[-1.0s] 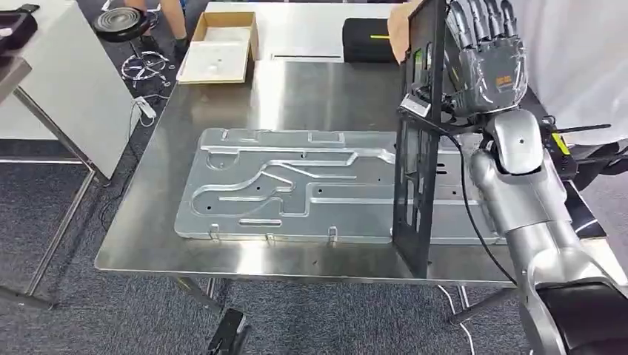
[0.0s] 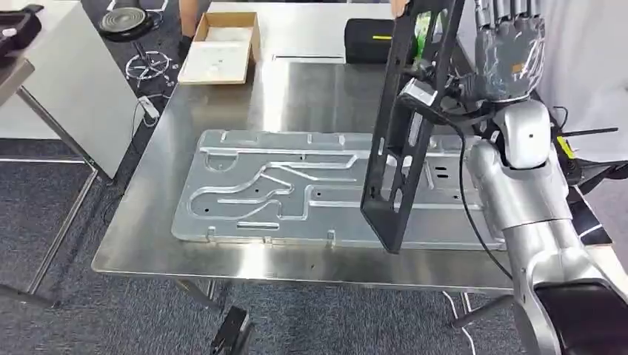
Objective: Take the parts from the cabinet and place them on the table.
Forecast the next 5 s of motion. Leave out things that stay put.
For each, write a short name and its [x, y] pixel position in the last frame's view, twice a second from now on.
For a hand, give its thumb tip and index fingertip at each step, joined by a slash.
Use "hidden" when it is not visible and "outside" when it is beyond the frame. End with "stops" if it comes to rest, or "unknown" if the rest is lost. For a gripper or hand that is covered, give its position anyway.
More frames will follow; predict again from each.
black plastic bracket: [411, 106] [413, 106] [414, 106] [387, 148] [359, 189] [353, 189] [356, 189] [373, 196] [390, 202] [413, 211] [457, 232]
right robot hand: [420, 67]/[477, 0] [425, 72]/[476, 0] [430, 77]/[475, 0] [429, 73]/[479, 0] [429, 69]/[484, 0] [436, 76]/[489, 0] [432, 77]/[486, 0] [430, 71]/[468, 0] [428, 64]/[451, 0] [426, 58]/[435, 0] [423, 56]/[429, 0]
human hand on the left: [406, 5]/[395, 18] [376, 13]/[370, 29] [345, 22]/[345, 41] [334, 60]/[329, 76] [322, 99]/[312, 111] [555, 18]/[557, 27] [548, 86]/[549, 101] outside outside outside outside

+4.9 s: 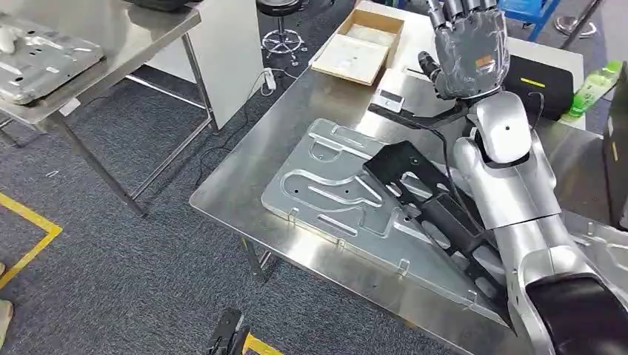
black plastic bracket: [451, 228] [480, 248] [524, 271] hidden [613, 319] hidden hidden hidden hidden hidden hidden
right robot hand: [423, 56]/[429, 0] [425, 56]/[428, 0] [409, 48]/[413, 0] [401, 50]/[404, 0] [392, 53]/[395, 0] [387, 56]/[385, 0] [370, 54]/[363, 0] [357, 50]/[349, 1] [352, 68]/[337, 8] [350, 84]/[329, 18] [358, 97]/[340, 33]

